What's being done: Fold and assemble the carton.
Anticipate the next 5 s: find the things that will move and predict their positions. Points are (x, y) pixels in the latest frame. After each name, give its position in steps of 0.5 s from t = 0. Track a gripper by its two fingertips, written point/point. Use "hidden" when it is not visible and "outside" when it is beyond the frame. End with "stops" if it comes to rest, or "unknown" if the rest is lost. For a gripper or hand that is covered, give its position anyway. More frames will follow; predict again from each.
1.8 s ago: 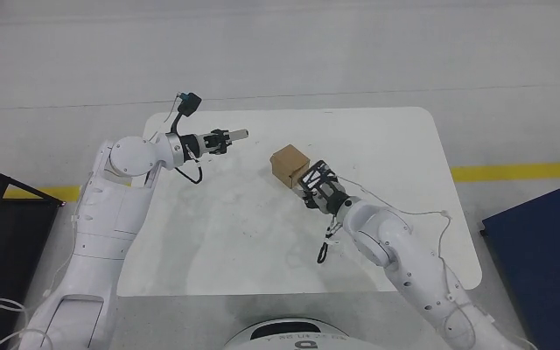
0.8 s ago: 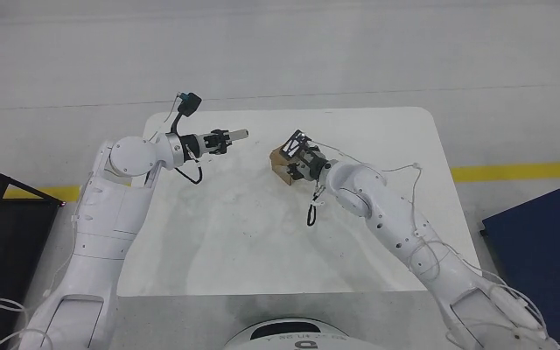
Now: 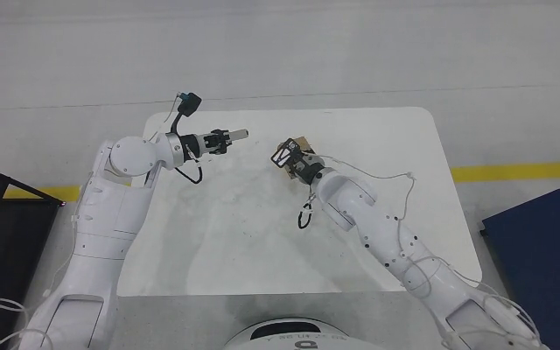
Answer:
small brown cardboard carton: (295, 159) (297, 159) (299, 159) (299, 164) (299, 174) (299, 181) stops
robot's left gripper: (225, 142)/(249, 133) (225, 142)/(249, 133) (225, 142)/(249, 133) (225, 142)/(249, 133) (225, 142)/(249, 133) (225, 142)/(249, 133) (225, 145)/(251, 140) (238, 159)/(269, 174) (247, 159)/(279, 179) (245, 158)/(278, 178) (247, 161)/(280, 182)
robot's right gripper: (286, 153)/(290, 149) (274, 168)/(304, 137) (289, 153)/(297, 146) (300, 154)/(300, 153) (289, 178)/(303, 165) (277, 177)/(321, 144) (300, 163)/(347, 142) (308, 168)/(338, 158) (304, 175)/(325, 168) (301, 172)/(321, 167) (301, 174)/(320, 169)

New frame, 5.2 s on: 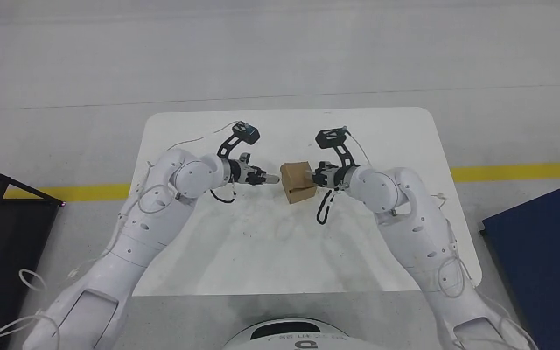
robot's left gripper: (247, 161)/(280, 182) (251, 155)/(286, 175) (252, 156)/(286, 177) (253, 157)/(287, 178) (254, 157)/(288, 179) (251, 154)/(285, 174) (256, 156)/(290, 180) (256, 151)/(291, 173) (235, 148)/(270, 161) (240, 144)/(274, 155) (261, 133)/(294, 141)
robot's right gripper: (301, 174)/(320, 170) (301, 174)/(319, 170) (303, 171)/(316, 170) (301, 176)/(315, 175) (300, 179)/(314, 177) (301, 180)/(316, 177) (302, 180)/(316, 177) (308, 164)/(310, 163) (299, 167)/(300, 167) stops

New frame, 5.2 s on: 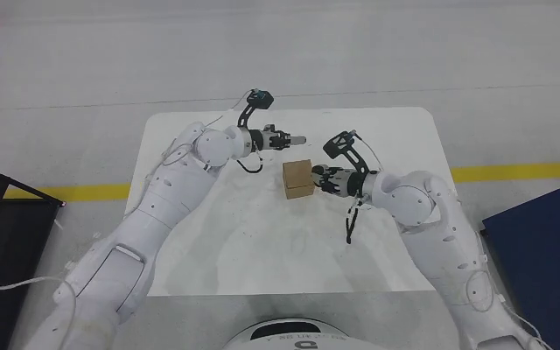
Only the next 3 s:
robot's left gripper: (274, 134)/(307, 141) (284, 159)/(316, 168) (287, 163)/(314, 164) (281, 155)/(308, 151) (271, 154)/(295, 147) (268, 148)/(289, 139) (256, 127)/(270, 113)
robot's right gripper: (310, 176)/(310, 175) (329, 194)/(329, 194) (328, 205)/(328, 205) (319, 195)/(320, 195) (318, 194)/(318, 194) (324, 174)/(325, 174) (330, 162)/(350, 151)

